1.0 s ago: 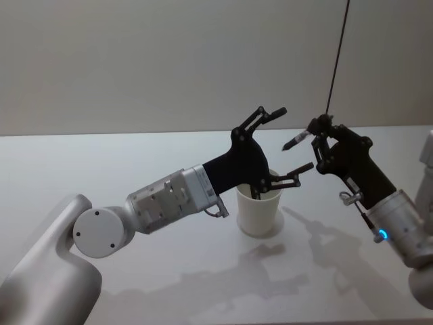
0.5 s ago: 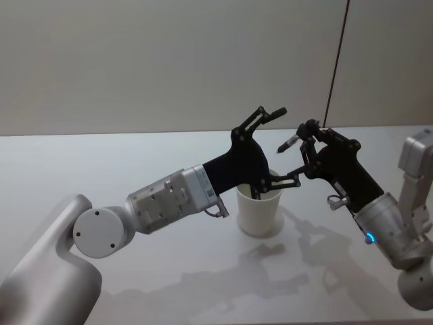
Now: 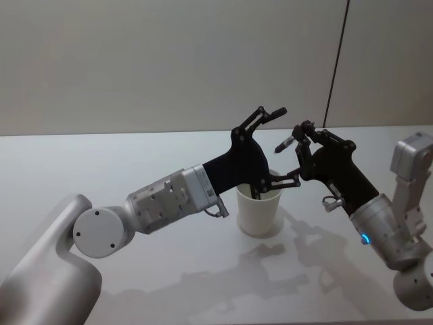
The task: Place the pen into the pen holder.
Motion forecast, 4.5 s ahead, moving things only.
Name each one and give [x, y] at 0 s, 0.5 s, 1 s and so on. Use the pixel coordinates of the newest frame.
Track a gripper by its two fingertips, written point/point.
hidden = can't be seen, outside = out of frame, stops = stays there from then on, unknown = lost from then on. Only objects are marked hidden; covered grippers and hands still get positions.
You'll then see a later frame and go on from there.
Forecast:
black and silver pen: [295, 137] [296, 137] [298, 137] [296, 137] [293, 137] [290, 141] [287, 146] [285, 151] [281, 172] [263, 188]
robot's right gripper: [296, 129]/[302, 126] [296, 128]/[302, 125] [300, 127]/[306, 124] [297, 128]/[303, 125] [294, 128]/[299, 126] [288, 132]/[294, 129] [286, 133]/[292, 131] [286, 140]/[291, 137] [286, 145]/[292, 142] [283, 146]/[299, 138]

